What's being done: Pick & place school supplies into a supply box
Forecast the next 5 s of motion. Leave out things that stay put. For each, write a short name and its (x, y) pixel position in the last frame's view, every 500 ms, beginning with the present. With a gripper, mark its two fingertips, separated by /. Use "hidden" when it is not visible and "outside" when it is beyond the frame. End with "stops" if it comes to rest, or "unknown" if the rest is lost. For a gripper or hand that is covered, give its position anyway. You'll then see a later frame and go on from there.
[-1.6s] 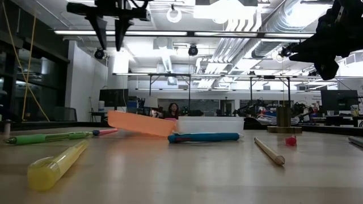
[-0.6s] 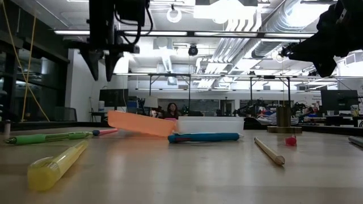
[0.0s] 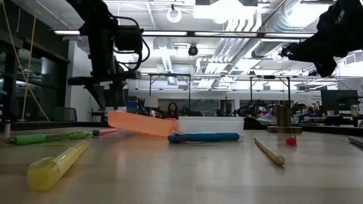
pink pencil with blue eraser: (105, 131) (105, 131) (105, 131) (105, 131) (98, 131) (93, 129) (77, 117) (84, 95) (122, 62) (155, 29) hidden
robot's left gripper: (104, 110)/(116, 109) (105, 119)/(118, 117) (104, 121)/(117, 120) (101, 136)/(114, 136) (102, 136)/(104, 136) (101, 134)/(103, 134) (86, 117)/(87, 117) (93, 98)/(94, 98) (127, 67)/(128, 66) (157, 32)/(157, 31) (172, 2)/(172, 1)

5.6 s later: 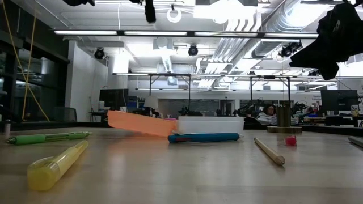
pink pencil with blue eraser: hidden hidden (209, 19) (218, 43) (214, 67) (209, 88) (207, 103) (204, 111) (202, 119) hidden hidden
robot's left gripper: outside outside (206, 23)/(207, 21) (213, 44)/(214, 43) (210, 71)/(211, 70) (205, 93)/(206, 92) (203, 102)/(204, 102) (199, 108)/(200, 107) (197, 118)/(199, 118) (196, 117)/(201, 116) (196, 117)/(203, 115)

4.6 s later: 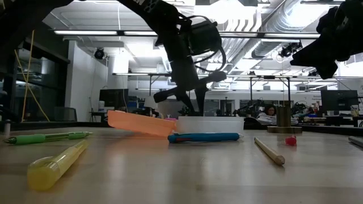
robot's left gripper: (196, 118)/(202, 116) (198, 116)/(206, 113) (204, 95)/(212, 91) (207, 51)/(213, 46) (164, 22)/(169, 18) (82, 32)/(90, 31) (68, 70)/(80, 70) (52, 111)/(76, 112) (46, 139)/(70, 139) (42, 144)/(59, 145) (47, 145)/(49, 145)

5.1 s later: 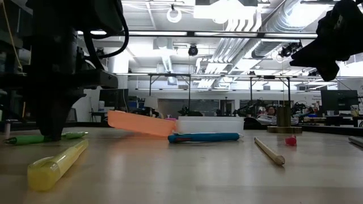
green pen: (47, 138) (40, 96) (147, 12) hidden (239, 2) (238, 7) (237, 10) (237, 14) (235, 24) (234, 31) (220, 44)
robot's left gripper: (47, 142)/(50, 143) (48, 101)/(49, 101) (149, 16)/(149, 16) outside (239, 1)/outside (239, 4)/(240, 3) (238, 7)/(239, 6) (236, 10)/(237, 9) (230, 19)/(236, 10) (195, 39)/(205, 29) (121, 61)/(130, 60)
robot's right gripper: (291, 59)/(290, 63) (290, 31)/(288, 36) (286, 14)/(283, 20) (266, 3)/(263, 10) outside/(251, 6) outside/(233, 9) (231, 3)/(228, 16) (229, 9)/(229, 11) (229, 12)/(229, 13) (227, 24)/(227, 24) (214, 41)/(214, 42)

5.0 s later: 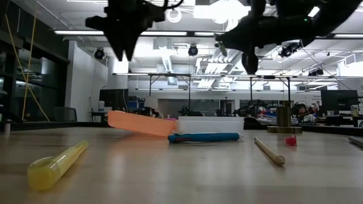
green pen: (220, 44) (196, 53) (198, 67) (200, 81) (201, 94) (201, 106) (201, 118) hidden hidden hidden hidden
robot's left gripper: (121, 61)/(130, 60) (87, 68)/(94, 72) (69, 79)/(78, 82) (83, 89)/(92, 86) (95, 83)/(102, 76) (108, 76)/(113, 68) (112, 78)/(117, 69) (112, 80)/(116, 70) (111, 80)/(114, 71) stops
robot's right gripper: (214, 41)/(214, 42) (189, 50)/(189, 50) (193, 63)/(193, 64) (194, 76)/(194, 76) (189, 90)/(189, 91) (193, 108)/(194, 109) (195, 116)/(195, 117) (194, 117)/(196, 118) (193, 112)/(197, 116) (193, 85)/(196, 89) (223, 78)/(226, 83)

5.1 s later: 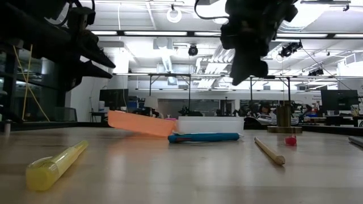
red pen: (291, 141) (291, 141) (291, 141) (291, 141) (291, 141) (291, 141) (291, 141) (291, 141) (296, 140) (299, 140) (303, 139)
robot's left gripper: (111, 77)/(114, 67) (117, 62)/(118, 51) (117, 62)/(118, 51) (117, 62)/(118, 51) (114, 69)/(115, 58) (112, 72)/(113, 61) (106, 60)/(104, 47) (94, 27)/(87, 12) (95, 39)/(90, 28) (98, 55)/(93, 45) (96, 65)/(92, 55)
robot's right gripper: (230, 78)/(232, 83) (253, 77)/(254, 83) (293, 82)/(297, 87) (292, 84)/(299, 88) (278, 84)/(287, 88) (287, 96)/(297, 99) (282, 118)/(294, 121) (288, 131)/(300, 133) (284, 140)/(295, 141) (283, 139)/(293, 140) (293, 144)/(294, 144)

